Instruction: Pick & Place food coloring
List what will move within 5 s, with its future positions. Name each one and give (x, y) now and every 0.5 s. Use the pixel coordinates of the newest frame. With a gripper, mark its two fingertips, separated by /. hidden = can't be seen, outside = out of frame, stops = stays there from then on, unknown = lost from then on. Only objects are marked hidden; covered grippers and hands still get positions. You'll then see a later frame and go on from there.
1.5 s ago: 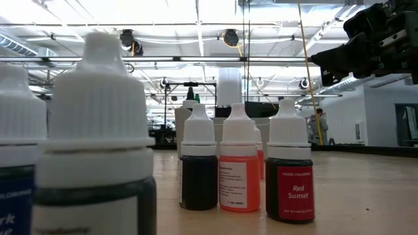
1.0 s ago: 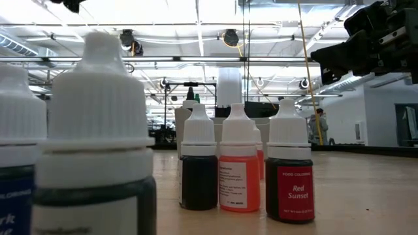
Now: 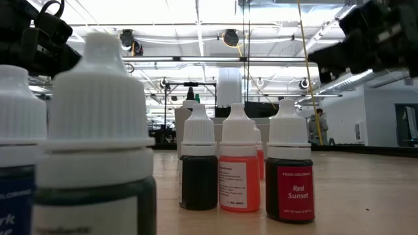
robot's right gripper: (306, 44)/(306, 44) outside outside outside outside outside outside outside outside outside outside

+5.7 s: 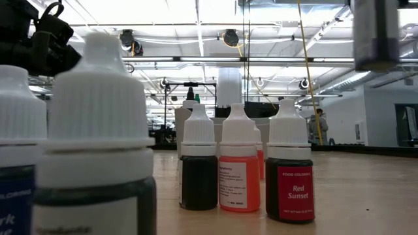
purple food coloring bottle: (376, 26) (326, 29) (284, 29) (254, 41) (234, 68) (223, 85) (221, 99) (221, 110) (218, 118) (217, 122) (217, 122)
robot's right gripper: outside outside/(304, 3) outside/(269, 4) (249, 16)/(248, 23) (228, 48)/(229, 52) (216, 66)/(218, 70) (219, 75)/(221, 78) (213, 88)/(216, 91) (211, 103)/(214, 106) (211, 105)/(214, 107) (208, 97)/(213, 100)

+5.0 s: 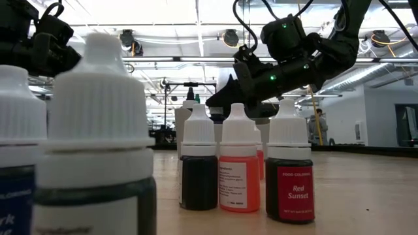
robot's left gripper: (112, 71)/(111, 70) (112, 71)/(111, 70) (112, 71)/(111, 70) (112, 71)/(111, 70) (112, 71)/(111, 70) (111, 72)/(110, 71) (111, 72)/(110, 71) (112, 73)/(111, 71) (127, 51)/(126, 49) outside outside
robot's right gripper: (208, 97)/(213, 100) (240, 34)/(241, 41) outside (325, 19)/(325, 19) (343, 31)/(343, 31) (357, 44)/(357, 44) (369, 29)/(369, 29) (373, 30)/(373, 30) (371, 28)/(371, 28) (371, 25)/(371, 25) (371, 15)/(370, 15)

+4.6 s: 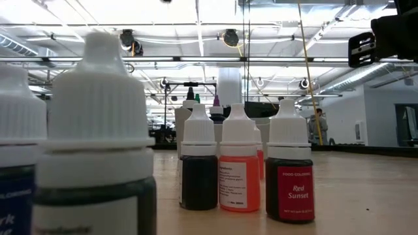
robot's right gripper: (371, 25)/(371, 25) (371, 15)/(371, 15) (371, 14)/(371, 14) (371, 18)/(371, 18) (368, 22)/(368, 22) (366, 24)/(366, 24) (366, 24)/(366, 24) stops

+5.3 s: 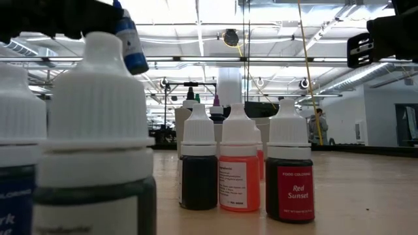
blue food coloring bottle: (129, 40) (135, 51) (188, 51) (242, 51) (231, 74) (224, 73) (228, 79) (227, 86) (223, 96) (220, 109) (218, 117)
robot's left gripper: (132, 18)/(125, 11) (138, 32)/(131, 26) (174, 7)/outside (246, 33)/(250, 26) (233, 60)/(240, 55) (224, 54)/(234, 50) (236, 51)/(249, 50) (225, 63)/(237, 63) (225, 80)/(237, 80) (218, 95)/(229, 95) (217, 102)/(228, 102)

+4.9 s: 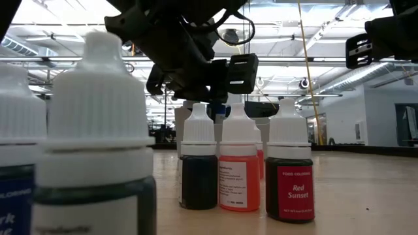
blue food coloring bottle: (217, 117) (222, 117) (223, 115) (227, 106) (239, 85) (243, 83) (242, 88) (236, 87) (221, 103) (217, 111) (217, 117)
robot's left gripper: (215, 102)/(227, 102) (221, 103)/(233, 104) (225, 100)/(237, 99) (222, 92)/(234, 89) (232, 75)/(245, 71) (235, 77)/(248, 72) (239, 69)/(253, 66) (234, 64)/(247, 62) (219, 86)/(232, 86) (216, 96)/(228, 97) (216, 107)/(229, 107)
robot's right gripper: (365, 28)/(365, 28) (365, 27)/(365, 27) (365, 27)/(365, 27) (364, 23)/(364, 23) (365, 21)/(365, 21) (365, 17)/(365, 17) (365, 16)/(365, 16) (365, 15)/(365, 15) (365, 14)/(365, 14) stops

